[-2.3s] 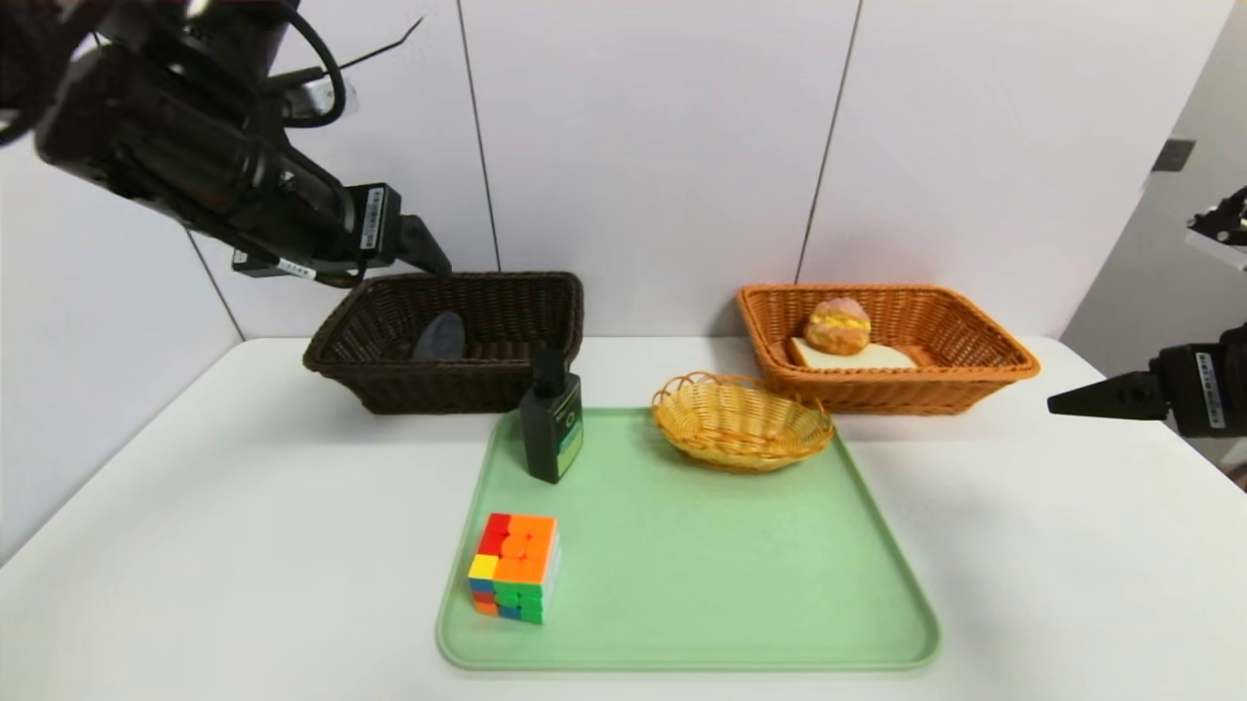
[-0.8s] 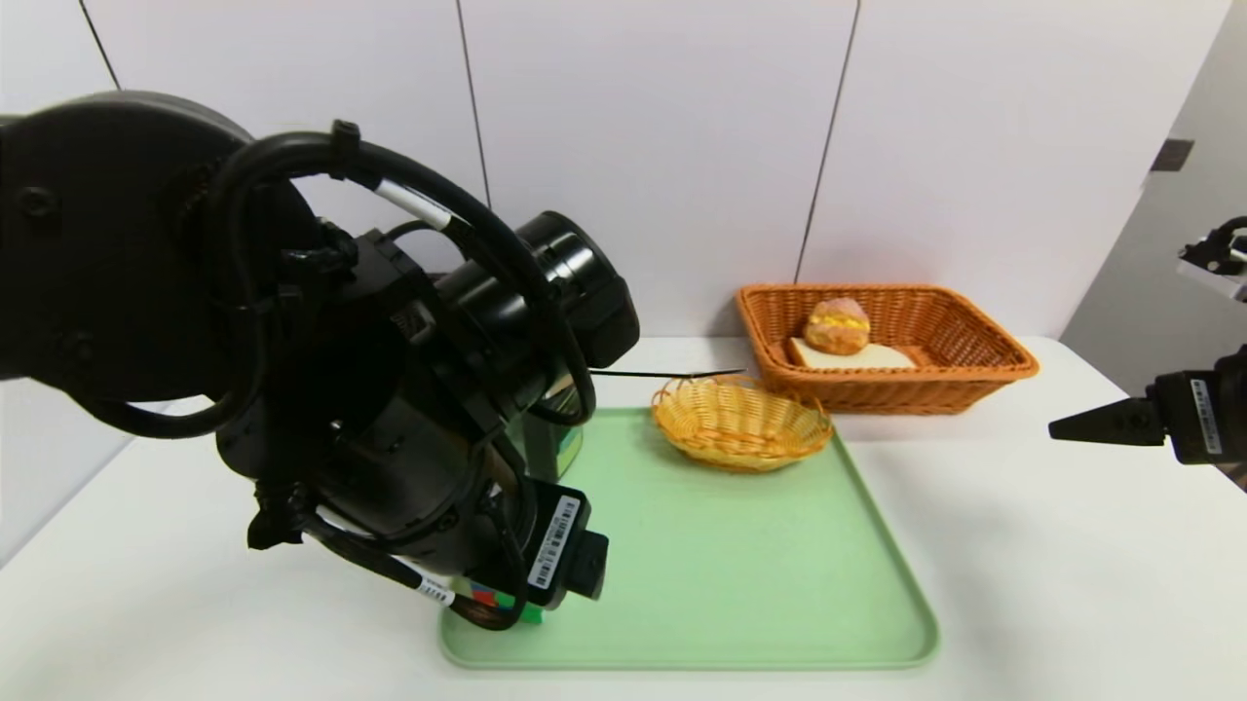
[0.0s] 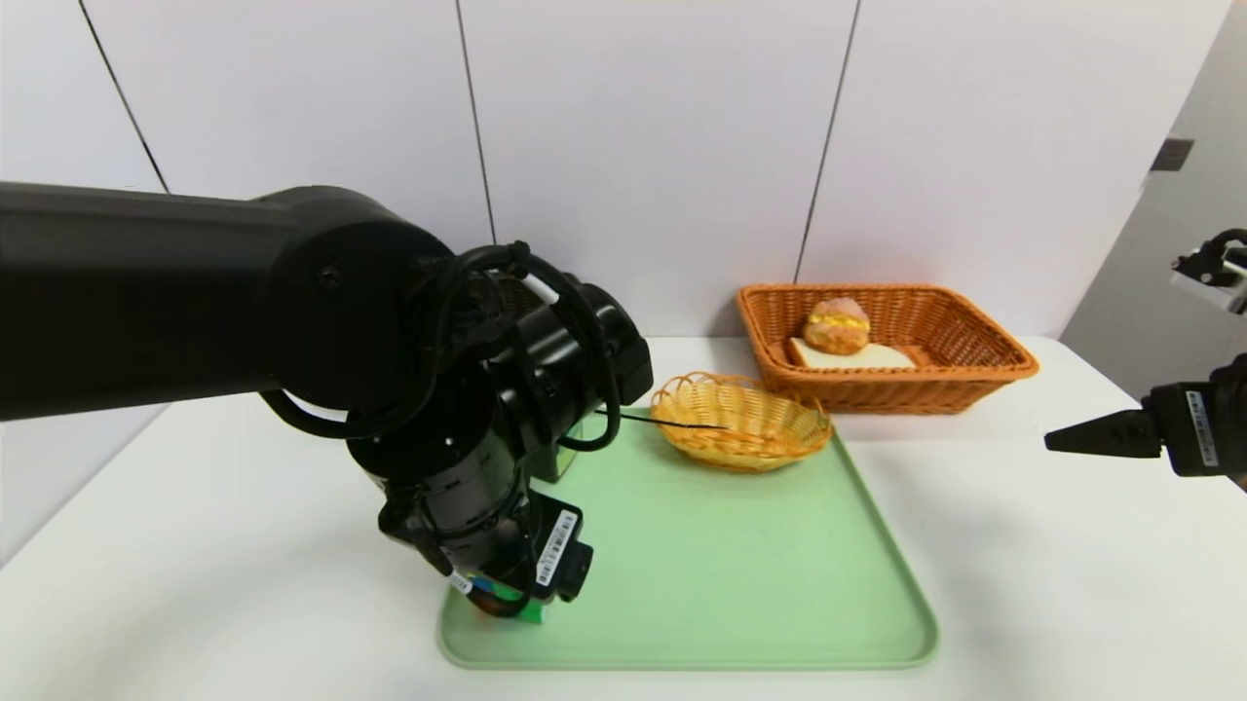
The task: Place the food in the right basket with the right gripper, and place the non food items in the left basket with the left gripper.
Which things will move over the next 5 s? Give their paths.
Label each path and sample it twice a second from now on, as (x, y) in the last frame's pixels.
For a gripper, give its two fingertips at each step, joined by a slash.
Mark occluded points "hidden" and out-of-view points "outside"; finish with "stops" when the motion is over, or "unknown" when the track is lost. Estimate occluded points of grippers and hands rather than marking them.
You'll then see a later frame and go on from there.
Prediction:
multicolored puzzle cube: (514, 567) (514, 567) (515, 568) (520, 560) (498, 450) (447, 300) (429, 285) (448, 282) (482, 291) (493, 324) (505, 339)
robot's left gripper: (448, 535)/(564, 582) (467, 533)/(575, 574) (487, 546)/(581, 580) (499, 556)/(557, 576) (494, 437)/(561, 451) (408, 281)/(472, 280) (404, 289)/(466, 286) (416, 286)/(475, 283) (474, 287)/(521, 282) (473, 326)/(513, 322) (468, 330)/(525, 325)
robot's right gripper: (1054, 446)/(1158, 440) (1053, 447)/(1158, 440) (1054, 455)/(1159, 448) (1056, 461)/(1161, 454) (1058, 462)/(1163, 455) (1056, 468)/(1161, 461) (1060, 466)/(1166, 458) (1058, 476)/(1163, 468) stops

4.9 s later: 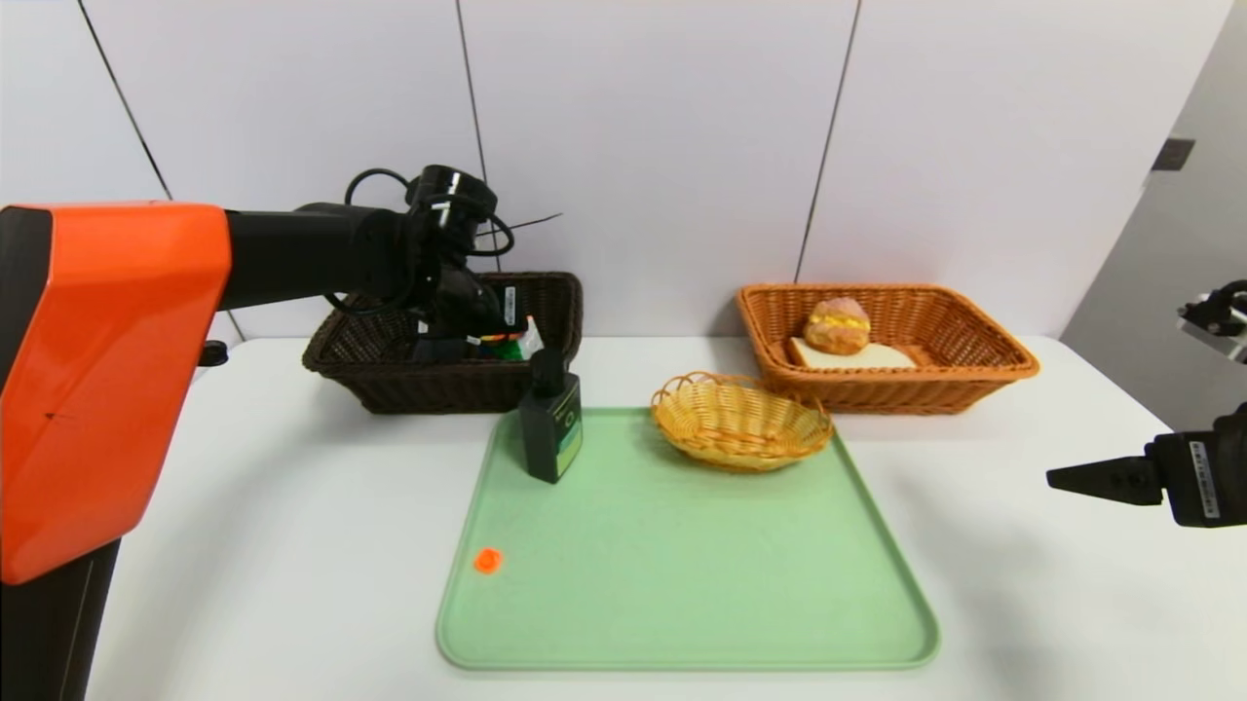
robot's left gripper: (470, 328)/(523, 324) (448, 298)/(519, 291) (413, 293)/(510, 291) (451, 365)/(555, 372) (462, 396)/(564, 406) (482, 431)/(576, 462) (496, 448)/(586, 484) (513, 428)/(601, 462) (513, 414)/(596, 445) (520, 411)/(601, 439) (520, 401)/(600, 426)
robot's right gripper: (1056, 484)/(1161, 476) (1058, 490)/(1163, 482) (1063, 465)/(1169, 457) (1064, 469)/(1171, 468) (1058, 449)/(1162, 448) (1058, 450)/(1162, 451) (1057, 448)/(1159, 449) (1057, 452)/(1157, 452) (1058, 464)/(1159, 462) (1055, 471)/(1155, 468) (1055, 483)/(1155, 479)

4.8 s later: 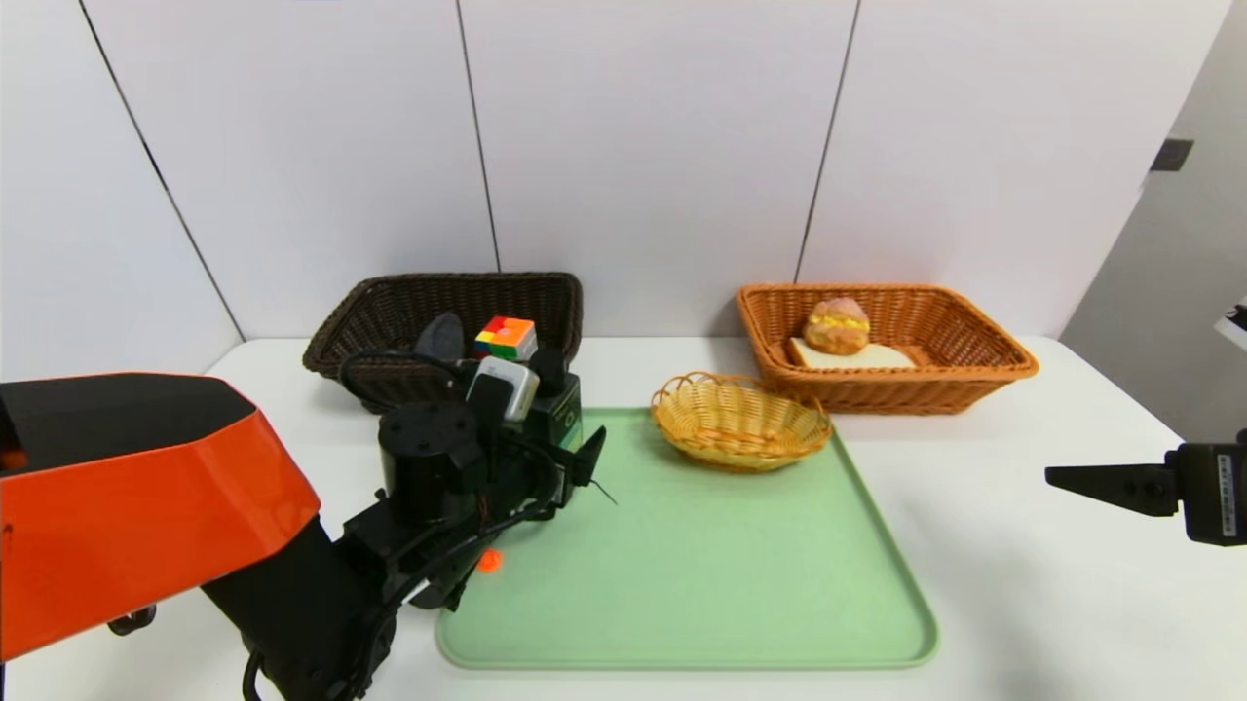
black bottle with green label: (551, 419) (551, 418) (550, 416) (541, 411) (528, 413) (449, 327) (371, 241) (360, 223) (378, 266) (386, 303) (382, 330)
robot's left gripper: (522, 404)/(602, 431) (524, 398)/(603, 422) (546, 409)/(582, 418) (545, 405)/(572, 410) (531, 409)/(560, 415) (463, 325)/(497, 328) (333, 226)/(365, 223) (368, 237)/(395, 234) (392, 279)/(417, 276) (392, 296)/(416, 295) (382, 308)/(429, 305)
robot's right gripper: (1054, 480)/(1154, 476) (1057, 486)/(1157, 482) (1057, 486)/(1156, 480) (1058, 497)/(1158, 488) (1059, 504)/(1159, 496) (1058, 516)/(1158, 507) stops

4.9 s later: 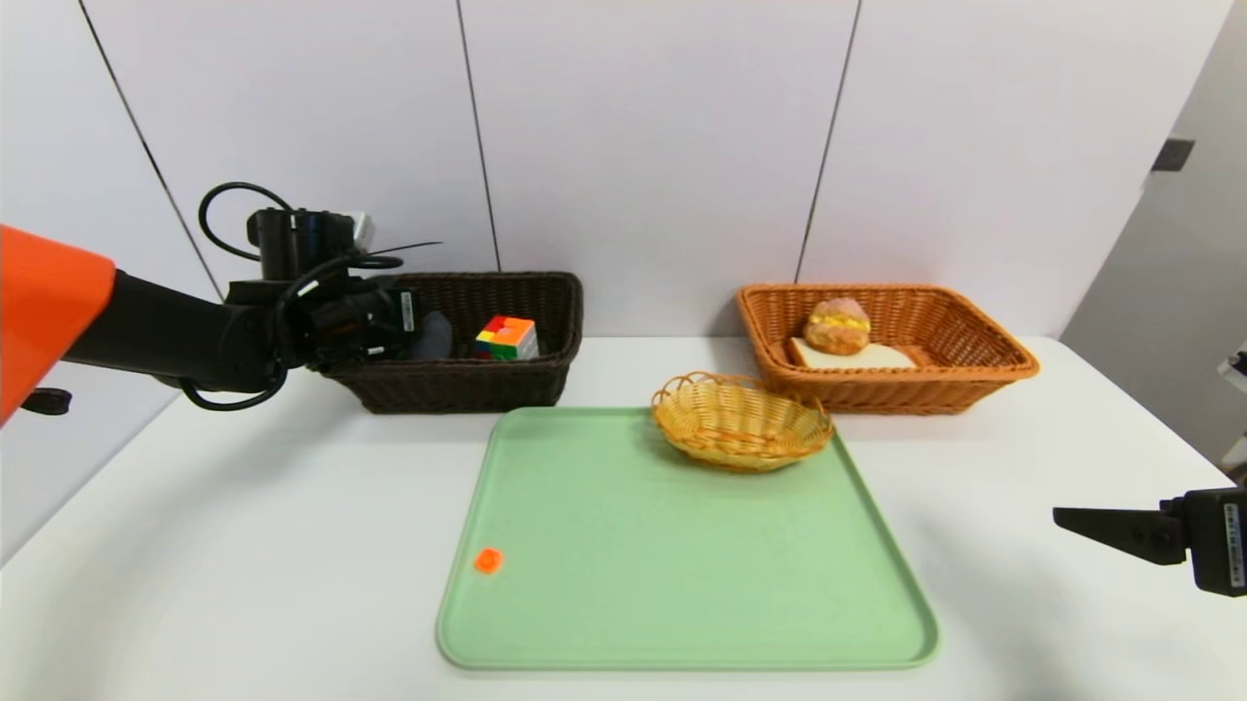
robot's left gripper: (383, 308)/(427, 305) (354, 261)/(422, 258) (188, 180)/(301, 177) outside outside outside outside outside outside outside outside
robot's right gripper: (1062, 520)/(1164, 510) (1065, 508)/(1166, 499) (1085, 463)/(1190, 454) (1148, 534)/outside outside outside outside outside outside outside outside

